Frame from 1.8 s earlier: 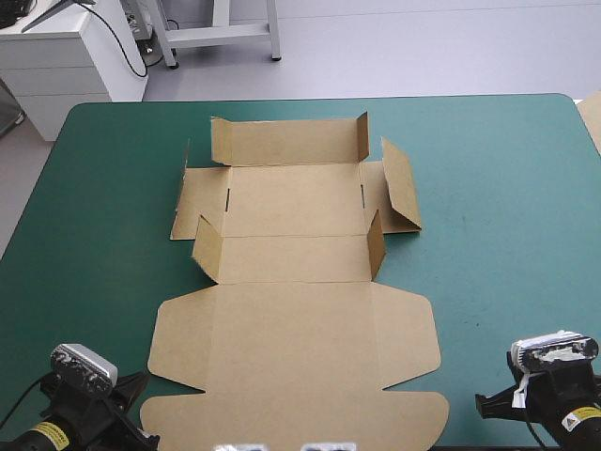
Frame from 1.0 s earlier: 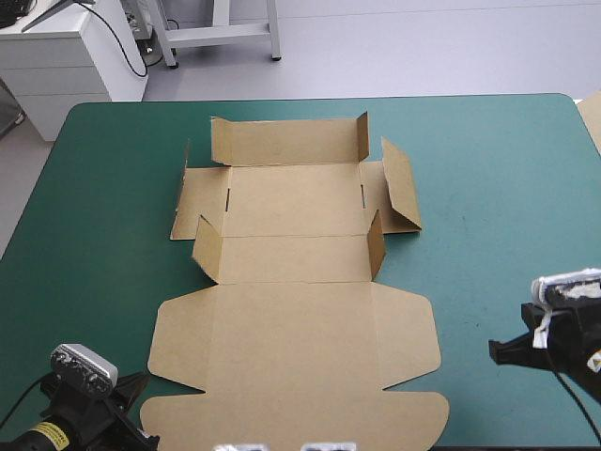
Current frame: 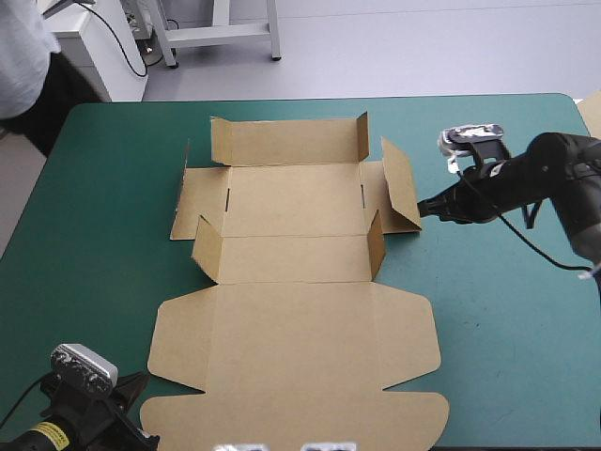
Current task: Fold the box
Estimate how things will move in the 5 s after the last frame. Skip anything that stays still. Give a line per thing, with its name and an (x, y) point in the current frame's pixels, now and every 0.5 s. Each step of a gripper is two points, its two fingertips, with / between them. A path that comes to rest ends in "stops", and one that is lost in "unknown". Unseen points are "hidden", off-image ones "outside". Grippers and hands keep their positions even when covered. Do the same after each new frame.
brown cardboard box: (296, 296) (296, 296) (296, 296) (302, 294) (308, 293) (301, 308) (297, 312) (293, 315) stops
right gripper: (418, 209)/(439, 215) (381, 220)/(404, 233) (351, 229)/(375, 247) (349, 225)/(377, 240) (345, 222)/(371, 228) (325, 237)/(338, 224) (315, 239)/(324, 224) (305, 241)/(310, 224) (312, 223)/(319, 206) (371, 183)/(383, 170) (458, 252)/(469, 248)

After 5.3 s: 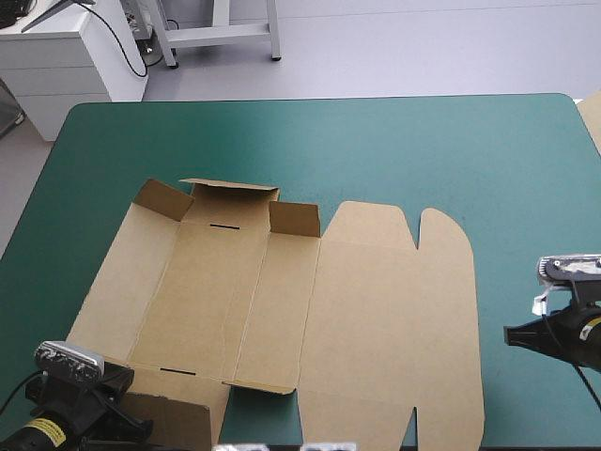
left gripper: (132, 373)/(151, 426) (134, 324)/(156, 358) (125, 276)/(123, 302) (114, 228)/(90, 247) (84, 239)/(62, 256) (80, 243)/(64, 260) (98, 269)/(92, 287) (109, 276)/(109, 295) (118, 287)/(121, 308) (139, 287)/(144, 305) (141, 288)/(135, 306)
right gripper: (505, 335)/(514, 335) (491, 329)/(501, 329) (489, 329)/(498, 329) (486, 330)/(496, 330) (486, 333)/(496, 333) (486, 330)/(495, 330) (485, 331)/(495, 331) (486, 335)/(496, 335) stops

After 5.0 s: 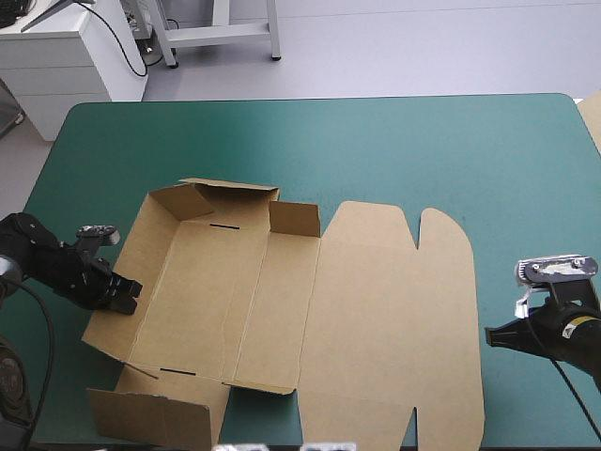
brown cardboard box: (293, 318) (285, 316) (311, 299) (287, 299) (306, 287) (322, 289) (332, 285) (341, 281) stops
left gripper: (141, 288)/(135, 306) (139, 280)/(130, 294) (178, 241)/(182, 254) (202, 118)/(230, 223) (252, 111)/(262, 216) (272, 116)/(282, 216) (286, 119)/(294, 212) (299, 123)/(305, 208) (303, 127)/(308, 207) (306, 132)/(311, 210) (306, 132)/(311, 210)
right gripper: (486, 336)/(496, 336) (486, 336)/(496, 336) (486, 337)/(496, 337) (486, 337)/(496, 337) (484, 337)/(494, 337) (480, 335)/(489, 335) (471, 282)/(481, 283) (462, 221)/(471, 222) (446, 129)/(456, 132) (431, 121)/(442, 123) (431, 147)/(443, 150)

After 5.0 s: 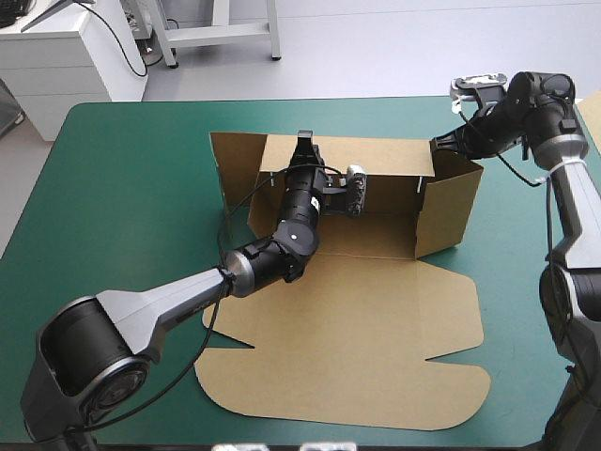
brown cardboard box: (344, 282) (342, 282) (341, 282) (341, 282) (342, 282) (343, 281) (348, 275) (350, 265) (348, 266) (356, 274) (363, 289)
left gripper: (306, 132)/(311, 210) (306, 132)/(311, 210) (306, 132)/(311, 210) (306, 132)/(311, 210) (303, 132)/(311, 210) (302, 132)/(311, 209) (300, 131)/(309, 207) (297, 129)/(307, 203) (292, 127)/(303, 201) (296, 128)/(306, 201) (309, 132)/(317, 203)
right gripper: (431, 145)/(443, 148) (427, 181)/(439, 182) (421, 225)/(434, 222) (426, 237)/(439, 218) (428, 248)/(431, 223) (424, 243)/(421, 214) (412, 239)/(408, 215) (408, 226)/(404, 201) (408, 221)/(408, 194) (412, 224)/(418, 196) (422, 242)/(433, 216)

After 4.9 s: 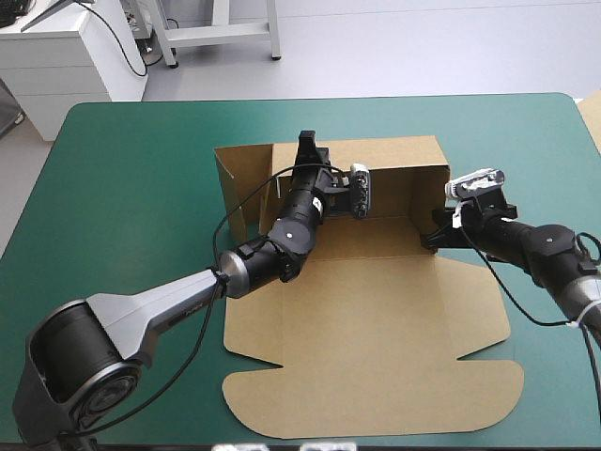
brown cardboard box: (363, 289) (361, 289) (364, 292) (364, 301) (353, 317) (345, 314) (345, 302) (344, 299) (344, 298) (346, 297) (360, 306)
left gripper: (308, 132)/(316, 203) (311, 132)/(320, 204) (319, 147)/(333, 214) (259, 143)/(309, 211) (81, 123)/(208, 189) (15, 149)/(154, 191) (14, 165)/(138, 197) (14, 172)/(132, 201) (15, 172)/(133, 201) (20, 174)/(137, 204) (32, 181)/(143, 203)
right gripper: (423, 241)/(433, 215) (422, 242)/(434, 217) (423, 241)/(436, 218) (423, 244)/(437, 224) (422, 244)/(434, 237) (420, 219)/(432, 227) (417, 188)/(427, 196) (419, 157)/(428, 166) (410, 176)/(417, 197) (401, 186)/(411, 214) (392, 195)/(412, 216)

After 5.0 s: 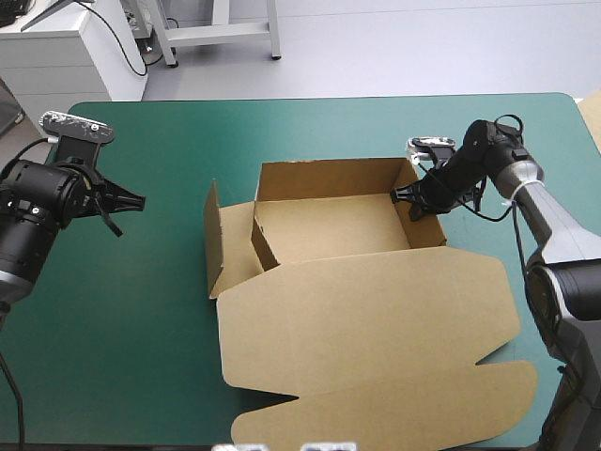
brown cardboard box: (362, 307) (358, 285) (354, 255) (342, 241) (332, 245) (322, 250) (317, 259) (316, 266) (312, 267) (308, 267) (306, 268)
left gripper: (33, 181)/(144, 203) (139, 182)/(155, 182) (191, 165)/(194, 169) (209, 158)/(211, 172) (220, 166)/(221, 178) (230, 175)/(231, 184) (231, 187)/(238, 196) (224, 195)/(241, 202) (215, 195)/(239, 197) (207, 195)/(237, 192) (202, 195)/(236, 189)
right gripper: (392, 195)/(412, 216) (404, 174)/(421, 189) (428, 151)/(445, 162) (410, 142)/(440, 151) (388, 148)/(418, 153) (367, 153)/(397, 156) (350, 160)/(380, 161) (342, 166)/(373, 166) (344, 168)/(375, 169) (346, 171)/(377, 171) (347, 173)/(377, 173)

